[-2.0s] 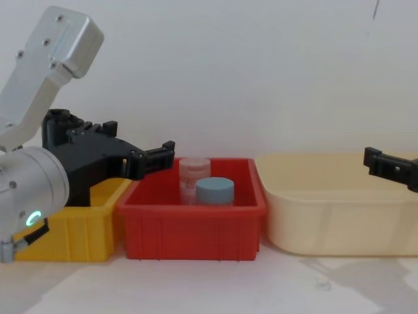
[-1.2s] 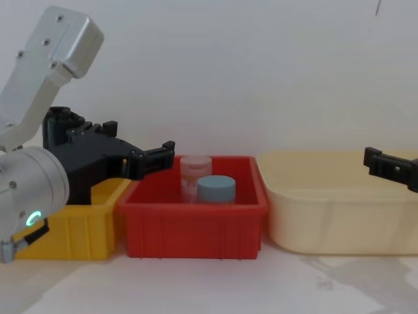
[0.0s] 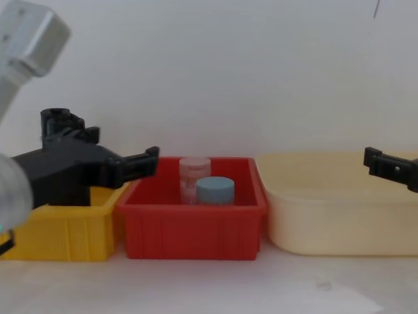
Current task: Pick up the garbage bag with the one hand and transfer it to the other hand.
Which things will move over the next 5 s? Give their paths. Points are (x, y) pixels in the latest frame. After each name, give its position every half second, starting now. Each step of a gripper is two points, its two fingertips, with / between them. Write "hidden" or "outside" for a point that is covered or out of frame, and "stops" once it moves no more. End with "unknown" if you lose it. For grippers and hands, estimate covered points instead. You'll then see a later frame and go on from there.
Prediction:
black garbage bag roll: (69, 177) (69, 177) (69, 177) (69, 177) (69, 177) (68, 177) (67, 175) (71, 153) (92, 80) (144, 48) (189, 54)
left gripper: (154, 161)/(93, 137) (94, 170)/(29, 150) (52, 167)/(1, 149) (68, 163)/(11, 149) (88, 162)/(34, 148) (91, 159)/(46, 147) (92, 154)/(56, 144) (93, 128)/(57, 121) (113, 52)/(78, 50) (163, 15)/(132, 16) (208, 21)/(180, 23)

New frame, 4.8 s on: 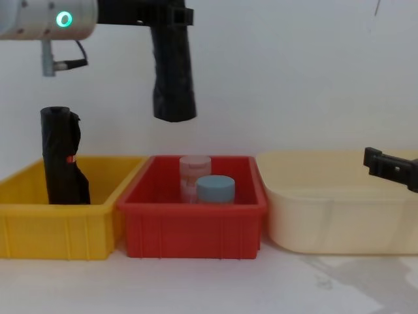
black garbage bag roll: (171, 51) (210, 58) (217, 60) (223, 61) (229, 63) (229, 63) (229, 63) (229, 63) (228, 63) (225, 63) (224, 63)
left gripper: (189, 17)/(160, 18) (229, 26)/(202, 27) (236, 27)/(209, 29) (243, 29)/(216, 30) (249, 29)/(222, 31) stops
right gripper: (369, 159)/(417, 145) (368, 159)/(417, 145) (335, 153)/(388, 138) (302, 147)/(357, 130) (272, 142)/(330, 123) (254, 138)/(312, 118) (235, 133)/(294, 112) (216, 124)/(275, 109) (198, 110)/(255, 101) (184, 97)/(241, 91) (184, 96)/(234, 91)

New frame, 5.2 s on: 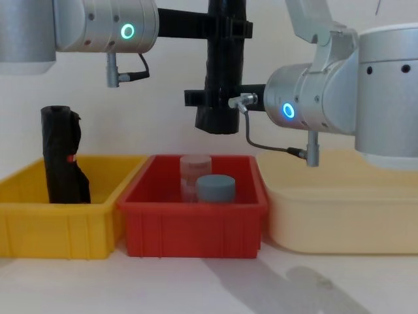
black garbage bag roll: (223, 63) (222, 63) (228, 62) (281, 57) (339, 73) (355, 131) (336, 198) (331, 198) stops
left gripper: (250, 29)/(223, 31) (250, 29)/(223, 31) (256, 30)/(221, 31) (270, 24)/(219, 27) (254, 13)/(205, 20) (218, 19)/(169, 26) (174, 39)/(125, 43) (148, 52)/(99, 54) (141, 56)/(91, 58) stops
right gripper: (187, 98)/(232, 94) (197, 99)/(227, 96) (202, 97)/(233, 94) (259, 90)/(289, 88) (317, 107)/(348, 103) (348, 127)/(388, 120) (343, 131)/(400, 122) (309, 122)/(368, 115) (257, 119)/(312, 113) (202, 119)/(254, 112) (146, 119)/(196, 110)

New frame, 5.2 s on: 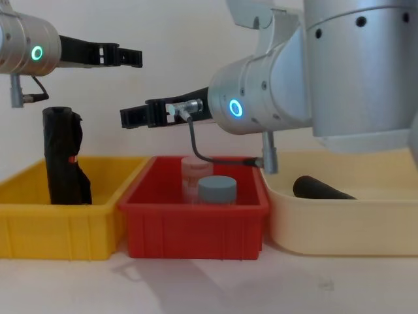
jar with blue lid: (215, 209) (215, 209) (215, 209) (215, 209) (215, 209) (217, 209) (222, 206) (227, 170) (265, 110) (304, 145) (309, 189)
right gripper: (124, 118)/(173, 110) (135, 145)/(183, 135) (153, 166)/(199, 155) (164, 173)/(210, 162) (172, 184)/(217, 171) (187, 195)/(230, 182) (197, 194)/(233, 183) (201, 153)/(235, 147) (239, 88)/(273, 86) (297, 71)/(340, 69) (310, 89)/(363, 84)

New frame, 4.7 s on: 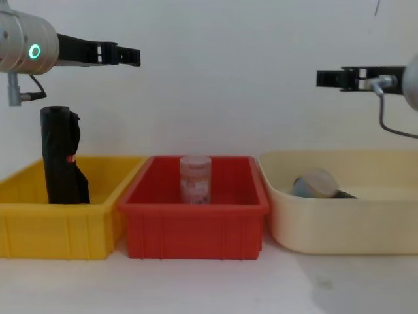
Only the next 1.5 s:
jar with blue lid: (314, 187) (305, 190) (296, 193) (290, 194)
left gripper: (137, 58)/(87, 60) (146, 68)/(97, 68) (155, 79)/(106, 76) (160, 85)/(112, 81)
right gripper: (319, 78)/(367, 77) (304, 96)/(361, 89) (289, 113)/(354, 101) (280, 124)/(350, 108)

